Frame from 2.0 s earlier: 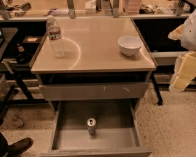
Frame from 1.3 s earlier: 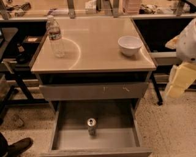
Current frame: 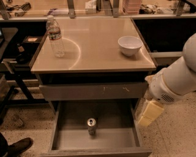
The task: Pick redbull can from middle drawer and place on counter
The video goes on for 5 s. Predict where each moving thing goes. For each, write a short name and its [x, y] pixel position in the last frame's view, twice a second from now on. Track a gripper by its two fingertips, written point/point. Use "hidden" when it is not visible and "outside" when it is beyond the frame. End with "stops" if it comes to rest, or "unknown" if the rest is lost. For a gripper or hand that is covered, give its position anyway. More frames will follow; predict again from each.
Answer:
yellow-fingered robot gripper: [139, 126]/[145, 79] [132, 129]/[139, 86] [126, 132]/[132, 92] [123, 132]/[130, 93] [116, 134]/[126, 98] [112, 134]/[123, 101] [111, 135]/[123, 102] [106, 137]/[116, 106] [103, 140]/[111, 110] [100, 141]/[110, 111] [97, 141]/[107, 112]

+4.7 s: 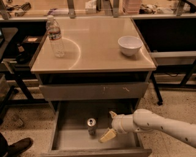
redbull can: [92, 126] [92, 126] [92, 126] [92, 126] [92, 126] [92, 126] [92, 126] [92, 126] [91, 126] [90, 124] [87, 121]
yellow-fingered robot gripper: [100, 141]/[110, 112] [96, 141]/[106, 112] [92, 140]/[101, 112] [89, 139]/[98, 111] [88, 137]/[95, 111] [87, 135]/[93, 113] [87, 131]/[92, 115] [87, 128]/[90, 118] [86, 128]/[90, 118] [84, 127]/[88, 116] [80, 124]/[85, 113]

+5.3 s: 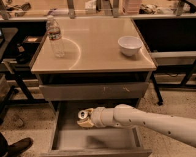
redbull can: [85, 120] [80, 116] [78, 113] [78, 109] [78, 99] [79, 92] [79, 93] [82, 82] [86, 71] [89, 59] [88, 51]
yellow-fingered robot gripper: [77, 123]/[83, 111] [72, 119]/[78, 107] [70, 117]/[77, 104] [70, 113]/[76, 100] [69, 102]/[76, 90] [70, 95]/[77, 82] [70, 95]/[77, 82] [72, 84]/[80, 71] [75, 73]/[84, 60] [78, 61]/[87, 47] [78, 52]/[87, 38]

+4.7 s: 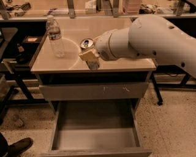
redbull can: [90, 54] [87, 50] [85, 44] [83, 41] [82, 41] [81, 41] [83, 42] stops
yellow-fingered robot gripper: [79, 55]/[89, 41] [77, 51]/[86, 37] [75, 45]/[85, 33] [74, 41]/[83, 30] [73, 40]/[82, 30] [74, 40]/[82, 30] [75, 41]/[83, 32] [76, 42]/[84, 33] [76, 42]/[84, 33] [75, 43]/[84, 33] [74, 47]/[86, 31]

